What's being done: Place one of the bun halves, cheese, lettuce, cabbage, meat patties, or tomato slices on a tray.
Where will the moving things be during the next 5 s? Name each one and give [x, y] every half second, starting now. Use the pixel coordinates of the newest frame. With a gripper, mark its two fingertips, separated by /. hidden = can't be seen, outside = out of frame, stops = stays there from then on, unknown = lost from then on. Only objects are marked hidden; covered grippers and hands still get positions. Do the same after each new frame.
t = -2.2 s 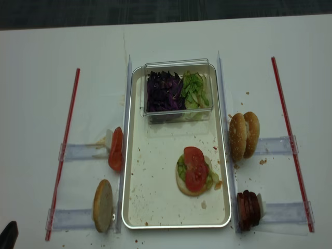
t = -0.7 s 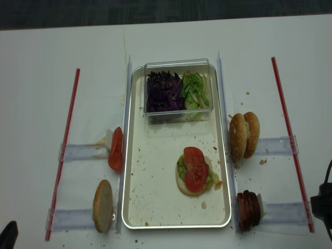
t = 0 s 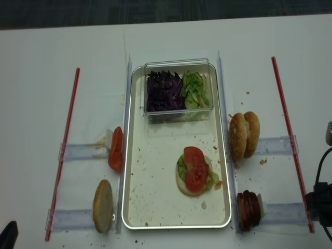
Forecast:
right gripper: [311, 219]/[323, 225] [306, 216]/[318, 221] [294, 211]/[306, 216] [243, 211]/[254, 216] [229, 211]/[240, 216] [230, 208]/[242, 212] [232, 207]/[243, 210] [233, 207]/[244, 210] [235, 208]/[245, 210] [237, 208]/[244, 210] [238, 208]/[243, 209]

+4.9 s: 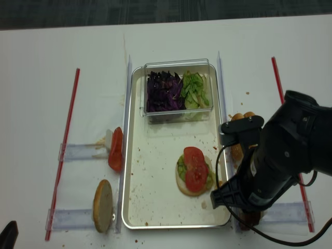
round reddish-brown meat patty: [242, 212] [241, 209] [240, 207] [235, 195] [236, 184] [246, 156] [216, 153] [194, 157] [186, 167] [188, 169] [192, 169]
right gripper: [238, 208]/[243, 209] [237, 205]/[242, 206] [236, 202]/[241, 203] [231, 188]/[236, 190] [232, 178]/[237, 180] [241, 150]/[245, 152] [213, 145]/[218, 148] [193, 148]/[198, 151] [186, 158]/[190, 162] [187, 161]/[192, 165] [187, 168]/[197, 169]

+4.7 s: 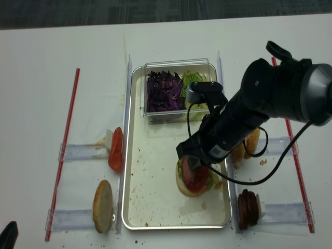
right gripper: [188, 162]/[192, 166] [187, 171]/[199, 170] [186, 160]/[199, 160] [207, 144]/[224, 150] [251, 131]/[266, 135] [294, 118]/[308, 120] [319, 122]/[331, 122] [315, 127]/[329, 128] outside outside outside

